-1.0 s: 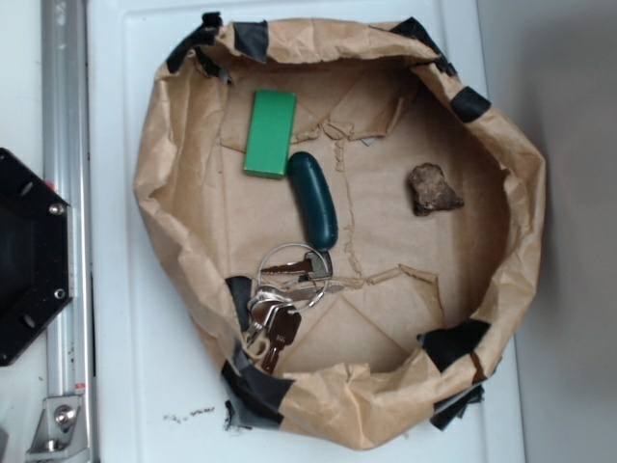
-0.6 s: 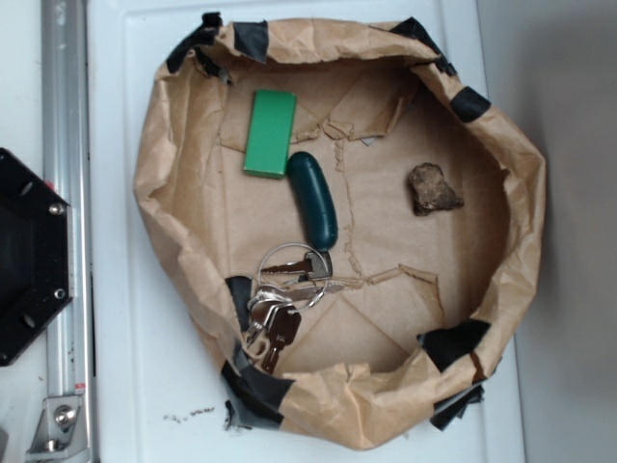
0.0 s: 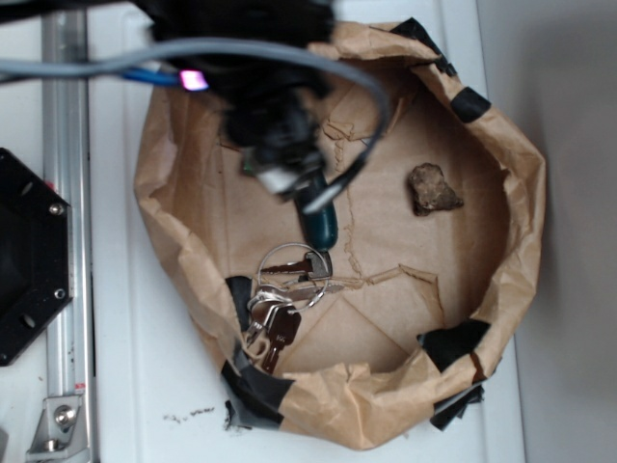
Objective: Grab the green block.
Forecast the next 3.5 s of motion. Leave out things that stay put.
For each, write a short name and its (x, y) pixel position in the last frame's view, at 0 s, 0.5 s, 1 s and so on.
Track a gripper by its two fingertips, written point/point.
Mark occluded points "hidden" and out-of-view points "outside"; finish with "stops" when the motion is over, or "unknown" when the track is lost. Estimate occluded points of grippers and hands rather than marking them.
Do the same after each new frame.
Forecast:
green block: (269, 134) (269, 134) (269, 134) (268, 132) (275, 128) (304, 126) (365, 134) hidden
dark green toy cucumber: (313, 200) (314, 200) (315, 200) (333, 189) (345, 191) (346, 198) (347, 216) hidden
black robot gripper: (241, 104)/(272, 174) (239, 113)/(311, 154) (212, 126)/(280, 159) (227, 138)/(288, 147) (248, 139)/(308, 151) (277, 139)/(321, 156) (347, 127)/(377, 175) (333, 185)/(352, 241)

